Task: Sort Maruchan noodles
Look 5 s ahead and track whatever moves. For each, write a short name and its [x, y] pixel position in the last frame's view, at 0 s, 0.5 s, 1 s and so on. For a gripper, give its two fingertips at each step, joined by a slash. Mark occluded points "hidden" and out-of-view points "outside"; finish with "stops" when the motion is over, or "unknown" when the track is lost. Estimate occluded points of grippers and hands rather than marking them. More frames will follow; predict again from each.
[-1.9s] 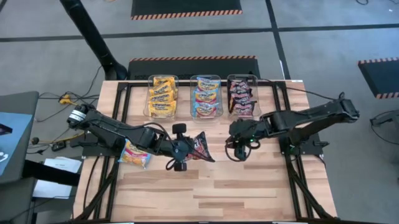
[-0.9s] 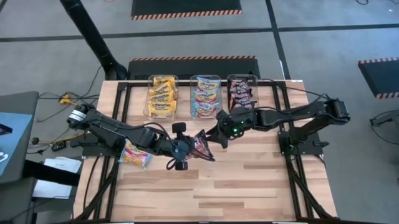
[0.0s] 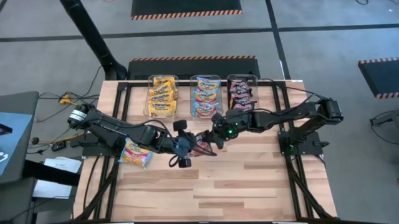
black and pink noodle packet: [201, 144] [204, 145] [211, 137] [227, 116] [238, 104] [239, 105] [239, 107] [240, 109] stops
robot's left gripper: [197, 142]/[197, 142] [196, 144]/[196, 146] [192, 139]/[193, 142] [187, 135]/[188, 139] stops
robot's right gripper: [201, 141]/[202, 140] [201, 141]/[201, 141] [211, 139]/[211, 138] [230, 111]/[230, 111] [244, 97]/[245, 97] [245, 99]/[245, 99] [242, 104]/[242, 104] [244, 108]/[244, 108] [246, 110]/[247, 108] [246, 114]/[248, 110] [244, 110]/[247, 104]

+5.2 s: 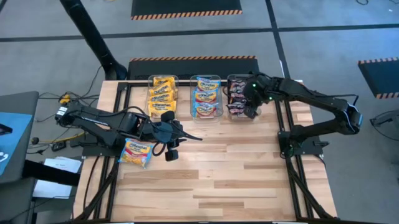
robot's left gripper: [186, 135]/[187, 139] [186, 135]/[186, 139] [185, 135]/[186, 139] [185, 135]/[186, 139] [184, 135]/[185, 139] [179, 140]/[179, 144] [147, 139]/[149, 144] [140, 145]/[142, 150] [139, 153]/[141, 157] [136, 155]/[139, 158] [143, 156]/[143, 157]
robot's right gripper: [242, 106]/[245, 100] [243, 112]/[245, 107] [245, 112]/[248, 107] [244, 116]/[247, 111] [245, 112]/[248, 107] [245, 112]/[247, 106] [244, 116]/[246, 110] stops

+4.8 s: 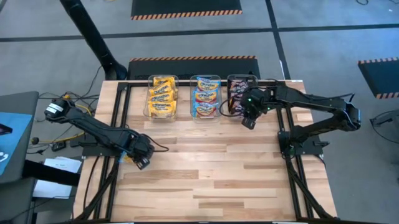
blue Maruchan noodle packet: [136, 153] [152, 153] [170, 155] [176, 156] [180, 156] [180, 156] [182, 156] [183, 159] stops
robot's left gripper: [138, 154]/[140, 157] [154, 155]/[154, 155] [171, 158]/[171, 158] [175, 156]/[175, 156] [178, 156]/[178, 156] [179, 156]/[179, 156] [180, 155]/[180, 155] [180, 155]/[180, 155] [180, 152]/[181, 155] [179, 160]/[179, 165] [182, 160]/[182, 165]
robot's right gripper: [242, 117]/[245, 111] [240, 117]/[243, 111] [236, 131]/[239, 127] [218, 138]/[220, 135] [200, 150]/[202, 147] [195, 154]/[198, 153] [192, 150]/[196, 149] [194, 150]/[198, 148] [196, 155]/[198, 151] stops

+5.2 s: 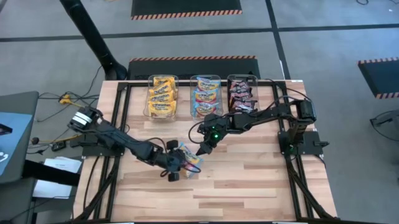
blue Maruchan noodle packet: [187, 161] [188, 161] [191, 160] [193, 158] [194, 156] [195, 154] [195, 154] [196, 154] [198, 152] [201, 131] [203, 119]
robot's left gripper: [182, 159]/[182, 164] [182, 161]/[182, 162] [187, 162]/[187, 162] [191, 161]/[191, 161] [193, 155]/[193, 155] [194, 155]/[194, 155] [194, 153]/[194, 153] [195, 152]/[195, 152] [187, 147]/[187, 147] [180, 141]/[180, 141] [179, 140]/[179, 140]
robot's right gripper: [196, 155]/[198, 152] [196, 155]/[198, 152] [201, 157]/[204, 153] [201, 154]/[205, 150] [200, 152]/[205, 147] [200, 152]/[204, 147] [198, 156]/[202, 151] [200, 155]/[201, 155] [203, 157]/[203, 156] [205, 138]/[205, 138] [210, 109]/[210, 108]

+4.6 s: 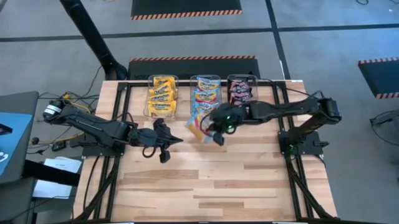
blue Maruchan noodle packet: [202, 126] [204, 118] [205, 109] [206, 105] [206, 109] stops
robot's left gripper: [180, 140]/[180, 140] [179, 140]/[179, 140] [178, 140]/[178, 140] [178, 140]/[178, 140] [178, 140]/[178, 140] [177, 140]/[177, 140] [177, 140]/[177, 140] [177, 140]/[177, 140] [177, 140]/[177, 140] [177, 140]/[177, 140] [170, 136]/[170, 136]
robot's right gripper: [206, 132]/[206, 131] [211, 106]/[211, 105] [212, 101]/[212, 101] [213, 103]/[213, 102] [211, 107]/[211, 107] [213, 115]/[212, 114] [214, 114]/[213, 109] [207, 111]/[208, 106] [205, 115]/[206, 110] [204, 113]/[205, 109] [210, 108]/[211, 103]

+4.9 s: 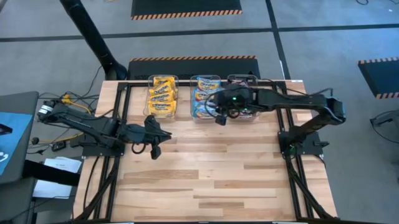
robot's left gripper: [172, 137]/[172, 137] [168, 141]/[168, 141] [162, 151]/[162, 151] [158, 153]/[158, 153] [154, 150]/[154, 150] stops
robot's right gripper: [207, 107]/[208, 102] [221, 111]/[222, 106] [226, 124]/[227, 119] [233, 131]/[233, 126] [240, 132]/[240, 127] [243, 132]/[242, 128] [245, 132]/[245, 128] stops

